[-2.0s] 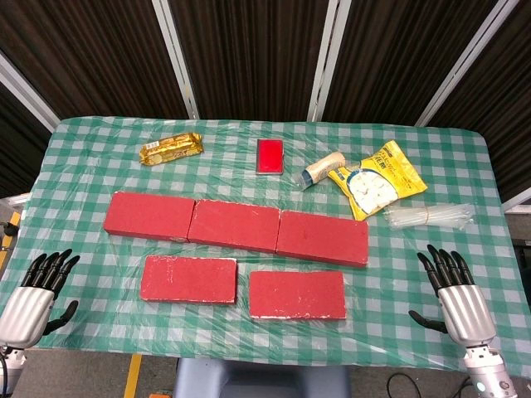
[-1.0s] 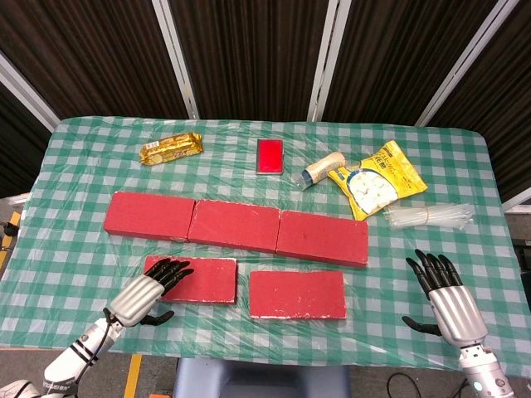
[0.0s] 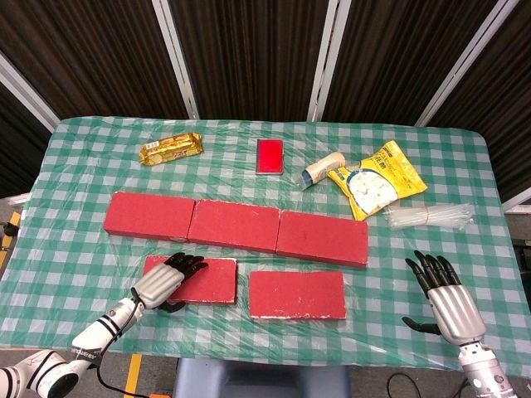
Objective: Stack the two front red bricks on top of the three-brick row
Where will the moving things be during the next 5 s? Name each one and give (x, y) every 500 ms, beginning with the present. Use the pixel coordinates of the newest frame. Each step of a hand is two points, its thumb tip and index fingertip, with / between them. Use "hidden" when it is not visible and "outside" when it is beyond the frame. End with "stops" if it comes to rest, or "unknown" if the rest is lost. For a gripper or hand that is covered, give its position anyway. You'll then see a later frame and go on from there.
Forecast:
red brick: (188, 279) (187, 277) (185, 277) (186, 277) (186, 277) (183, 275) (183, 274) (190, 252) (202, 227) (203, 213) (197, 210)
left hand: (184, 303)/(207, 265) (182, 301)/(204, 260) (180, 300)/(201, 259) (181, 300)/(202, 258) (180, 299)/(202, 258) (178, 297)/(198, 255) (178, 297)/(198, 253) (181, 276)/(204, 232) (192, 249)/(218, 209) (194, 234)/(222, 198) (191, 230)/(216, 194)
right hand: (403, 318)/(406, 260) (401, 318)/(404, 260) (400, 318)/(402, 260) (401, 318)/(402, 260) (401, 319)/(403, 260) (400, 319)/(402, 261) (400, 319)/(402, 261) (403, 316)/(406, 258) (407, 311)/(414, 253) stops

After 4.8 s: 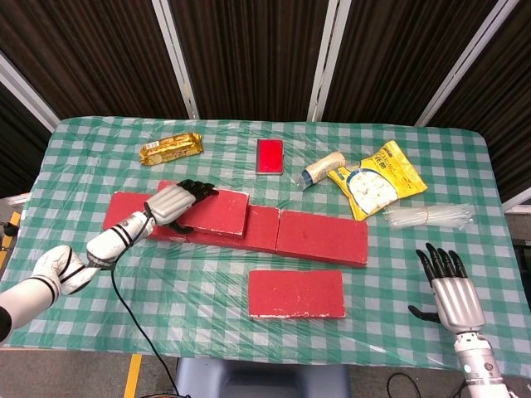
red brick: (199, 209) (194, 213) (192, 215) (191, 216) (191, 216) stops
left hand: (192, 229)/(218, 192) (188, 232)/(214, 195) (186, 235)/(210, 198) (185, 236)/(210, 199) (184, 236)/(208, 198) (182, 236)/(207, 199) (181, 235)/(206, 199) (180, 235)/(205, 200) (179, 234)/(205, 200) (166, 243)/(190, 204) (125, 276)/(140, 231)
right hand: (409, 307)/(417, 250) (407, 307)/(415, 251) (407, 308)/(414, 252) (408, 308)/(415, 252) (408, 308)/(415, 252) (407, 308)/(415, 252) (407, 308)/(415, 252) (407, 308)/(414, 253) (406, 309)/(414, 253) (400, 311)/(407, 254) (372, 322)/(369, 263)

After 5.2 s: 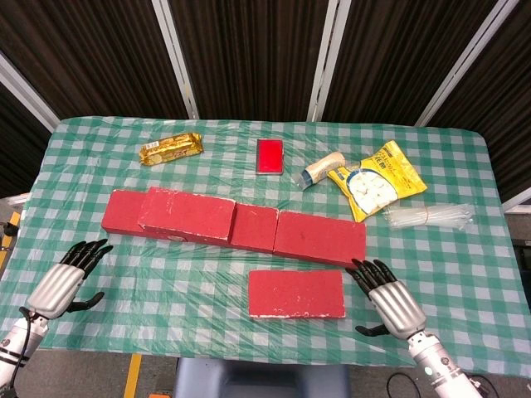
red brick: (296, 294) (296, 294) (296, 294) (296, 294) (296, 294) (297, 294) (302, 284) (309, 231) (290, 214) (276, 226) (272, 226)
left hand: (103, 294)/(113, 246) (99, 298)/(105, 251) (98, 296)/(104, 250) (98, 296)/(104, 250) (97, 296)/(103, 250) (96, 295)/(103, 250) (95, 296)/(101, 250) (95, 294)/(101, 249) (91, 290)/(95, 245) stops
right hand: (357, 328)/(346, 269) (328, 328)/(315, 270) (313, 328)/(302, 271) (302, 321)/(295, 267) (299, 320)/(293, 266) (300, 319)/(294, 268) (304, 310)/(302, 255) (310, 259)/(318, 206) (288, 237)/(293, 189) (275, 248)/(279, 200) (271, 248)/(276, 200)

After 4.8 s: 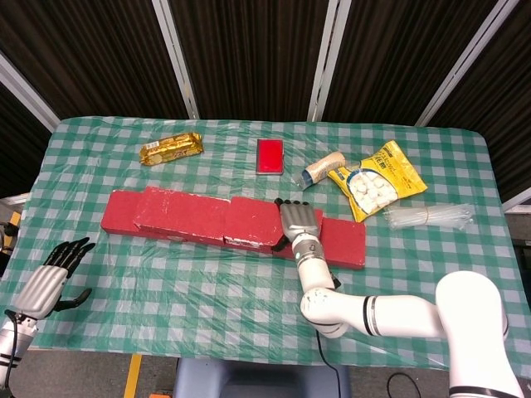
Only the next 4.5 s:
right hand: (272, 248)/(276, 200) (270, 249)/(275, 201) (270, 250)/(273, 198) (279, 243)/(280, 188) (353, 235)/(351, 192) (345, 240)/(342, 209) (334, 246)/(330, 220) (325, 249)/(320, 223) (333, 249)/(329, 216) (341, 249)/(338, 211)

